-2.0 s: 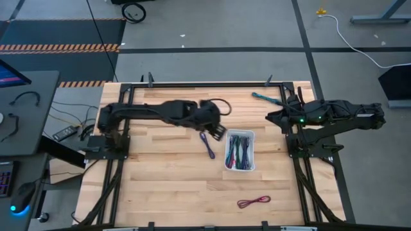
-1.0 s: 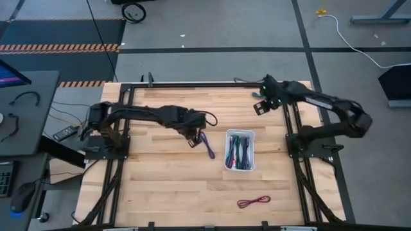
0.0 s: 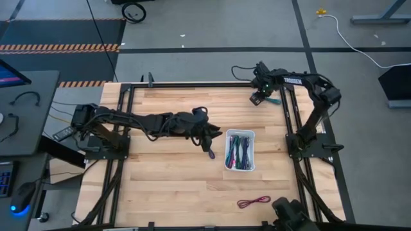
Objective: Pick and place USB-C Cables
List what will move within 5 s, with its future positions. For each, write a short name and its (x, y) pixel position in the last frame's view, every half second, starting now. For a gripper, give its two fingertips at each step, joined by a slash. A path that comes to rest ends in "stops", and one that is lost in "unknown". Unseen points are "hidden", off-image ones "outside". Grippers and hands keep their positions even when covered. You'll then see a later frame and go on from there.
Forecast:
teal coiled cable: (266, 99) (266, 100) (256, 99) (246, 126) (237, 152) stops
robot's left gripper: (220, 129)/(222, 132) (217, 131)/(219, 134) (207, 119)/(210, 123) (201, 117)/(203, 121) (201, 123)/(202, 128) (201, 125)/(201, 130) (201, 134)/(201, 139) (199, 141)/(199, 146) (198, 140)/(199, 145) (198, 137)/(199, 142) (198, 136)/(199, 141)
robot's right gripper: (258, 99)/(261, 96) (261, 97)/(261, 96) (252, 93)/(253, 93) (243, 123)/(243, 123) (241, 143)/(241, 143) (238, 147)/(241, 148) (234, 151)/(239, 150) (245, 196)/(247, 192) (258, 216)/(258, 210) (253, 211)/(251, 202) (253, 207)/(253, 204)

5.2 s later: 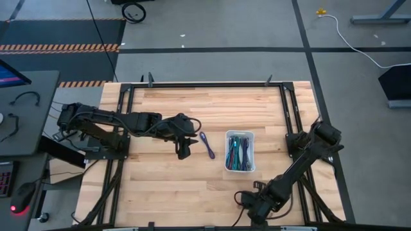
maroon coiled cable: (254, 201) (242, 169) (243, 155) stops
purple coiled cable: (207, 145) (207, 145) (207, 145) (207, 145) (207, 145) (207, 145) (206, 147) (203, 143) (209, 127) (229, 123) (235, 138)
robot's left gripper: (197, 136)/(198, 141) (196, 136)/(197, 141) (195, 136)/(195, 142) (196, 136)/(197, 141) (203, 132)/(203, 137) (211, 140)/(209, 147) (211, 143)/(207, 151) (204, 148)/(204, 149) (214, 123)/(214, 124) (230, 121)/(231, 121) (240, 136)/(240, 136)
robot's right gripper: (253, 209)/(253, 208) (232, 175)/(233, 175) (243, 150)/(244, 150) (245, 150)/(248, 150) (248, 142)/(254, 139) (261, 132)/(266, 129) (259, 133)/(264, 130) (263, 132)/(267, 129) (270, 124)/(275, 121) (273, 113)/(279, 108) (273, 112)/(279, 107)

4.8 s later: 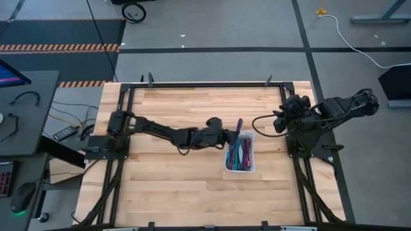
purple coiled cable: (236, 134) (234, 144) (232, 148) stops
robot's left gripper: (238, 132)/(239, 132) (237, 141)/(238, 141) (234, 144)/(239, 143) (241, 126)/(247, 129) (216, 95)/(219, 98) (206, 81)/(208, 83) (205, 80)/(207, 81) (208, 87)/(210, 88) (204, 103)/(204, 103) (206, 111)/(206, 112) (182, 113)/(182, 113)
robot's right gripper: (273, 112)/(279, 107) (273, 111)/(279, 106) (273, 112)/(279, 107) (275, 123)/(279, 118) (289, 111)/(289, 108) (287, 119)/(287, 118) (267, 132)/(267, 132) (257, 134)/(257, 134) stops

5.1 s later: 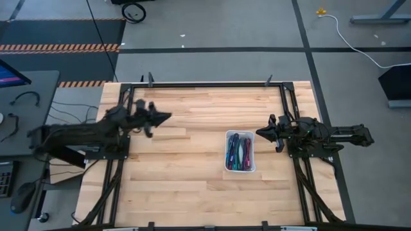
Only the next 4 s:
robot's left gripper: (173, 114)/(173, 114) (157, 124)/(157, 124) (158, 128)/(158, 128) (160, 131)/(160, 133) (160, 135)/(160, 138) stops

